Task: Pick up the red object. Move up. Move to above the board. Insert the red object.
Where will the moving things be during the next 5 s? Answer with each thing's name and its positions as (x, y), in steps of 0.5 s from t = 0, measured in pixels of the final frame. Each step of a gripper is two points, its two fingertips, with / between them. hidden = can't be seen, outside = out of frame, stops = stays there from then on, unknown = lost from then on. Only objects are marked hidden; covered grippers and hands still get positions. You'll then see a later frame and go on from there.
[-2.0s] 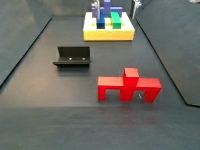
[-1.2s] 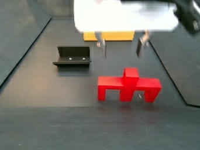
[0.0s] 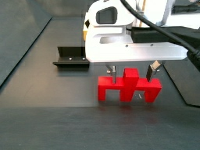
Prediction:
red three-legged block: (129, 85) (132, 85) (134, 85) (135, 85) (131, 79) (143, 49) (151, 3) hidden hidden hidden hidden
gripper: (114, 79)/(147, 79) (123, 79)/(138, 79) (125, 79)/(140, 79) (127, 79)/(141, 79) (123, 72)/(138, 72) (133, 39)/(152, 39) outside outside outside outside outside

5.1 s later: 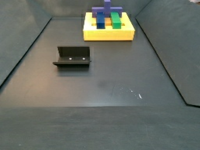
red three-legged block: hidden (106, 1) (108, 2) (109, 4) (110, 6) (109, 8) (108, 12) (109, 12) (109, 13) stops
gripper: outside outside (102, 1)/(110, 1) outside outside (105, 1)/(113, 1) (103, 5)/(112, 5) (104, 6)/(113, 6) (104, 8)/(113, 8) stops

